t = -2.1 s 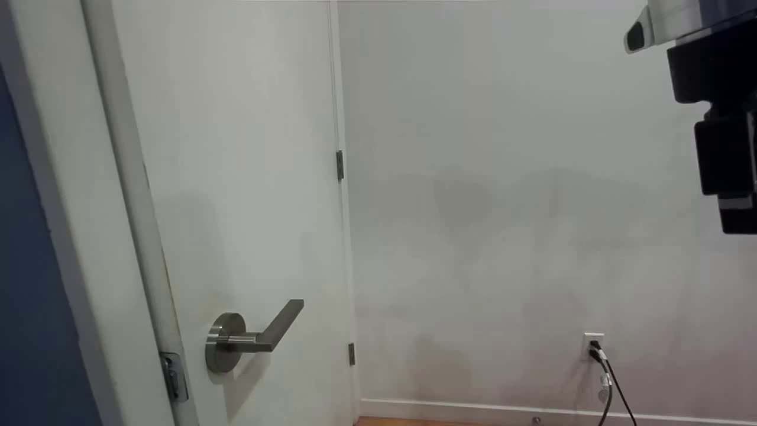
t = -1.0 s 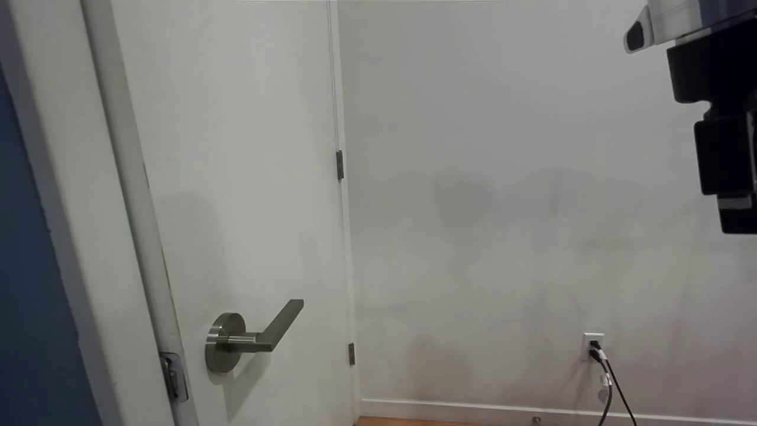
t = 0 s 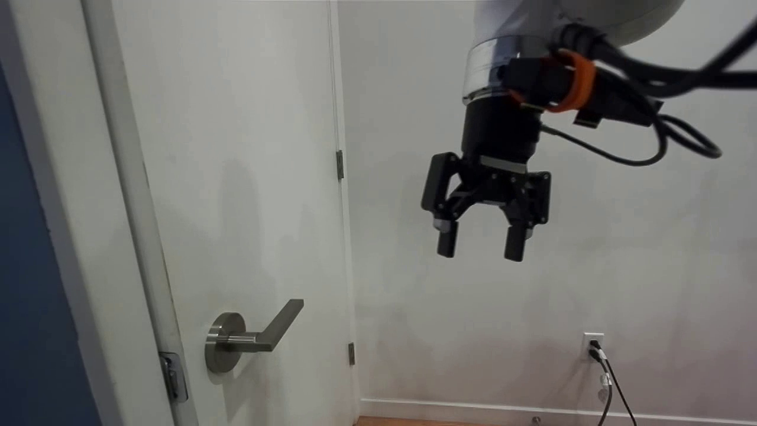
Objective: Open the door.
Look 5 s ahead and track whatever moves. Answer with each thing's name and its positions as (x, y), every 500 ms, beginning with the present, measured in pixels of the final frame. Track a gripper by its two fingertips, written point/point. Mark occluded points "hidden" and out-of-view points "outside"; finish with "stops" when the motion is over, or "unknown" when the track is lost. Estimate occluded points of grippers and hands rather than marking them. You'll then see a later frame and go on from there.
white door with metal lever handle: (252, 207) (252, 207) (252, 207) (252, 207) (252, 207) (252, 207) (254, 207) (302, 207) (367, 206) (428, 206) (448, 206)
gripper: (514, 259)/(452, 256) (409, 293)/(344, 277) (385, 301)/(322, 284) (379, 308)/(317, 291) (339, 322)/(282, 297) (322, 348)/(266, 321) (336, 341)/(282, 317) (378, 329)/(321, 311) (456, 317)/(399, 313) (515, 244)/(468, 243) (610, 204)/(556, 210)

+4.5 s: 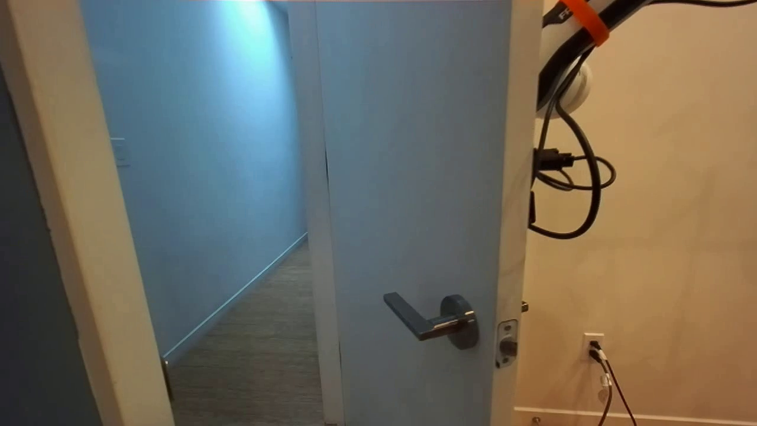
white door with metal lever handle: (427, 206) (447, 206) (467, 206) (481, 206) stops
gripper: (511, 249)/(464, 247) (601, 206)/(548, 211) outside/(691, 187) outside/(756, 198) outside/(748, 201) outside/(741, 222) outside/(734, 240) outside/(660, 225) (681, 207)/(589, 188) (669, 188)/(587, 172) (674, 175)/(596, 163)

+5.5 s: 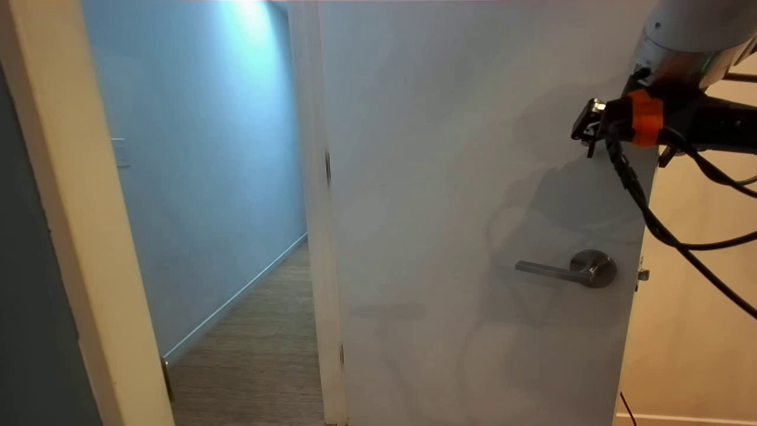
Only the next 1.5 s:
gripper: (657, 163)/(591, 155) (661, 161)/(603, 158) (650, 193)/(594, 189) (633, 215)/(577, 217)

